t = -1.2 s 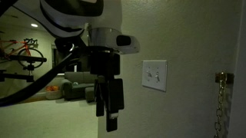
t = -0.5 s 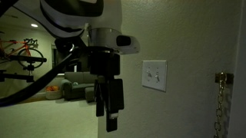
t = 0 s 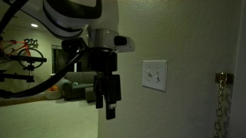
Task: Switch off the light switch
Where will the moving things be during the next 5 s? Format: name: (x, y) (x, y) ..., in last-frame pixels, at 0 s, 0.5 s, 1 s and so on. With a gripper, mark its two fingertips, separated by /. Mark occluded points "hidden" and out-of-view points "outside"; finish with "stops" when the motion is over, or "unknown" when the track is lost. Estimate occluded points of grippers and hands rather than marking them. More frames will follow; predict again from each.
black robot gripper: (111, 118)/(100, 108) (114, 104)/(104, 96) (118, 99)/(108, 92) (121, 95)/(111, 89) (130, 86)/(120, 82) (138, 77)/(132, 76) (144, 72)/(141, 71) (148, 70)/(146, 69) (146, 74)/(144, 73) (138, 83)/(133, 81) (129, 92)/(123, 88)

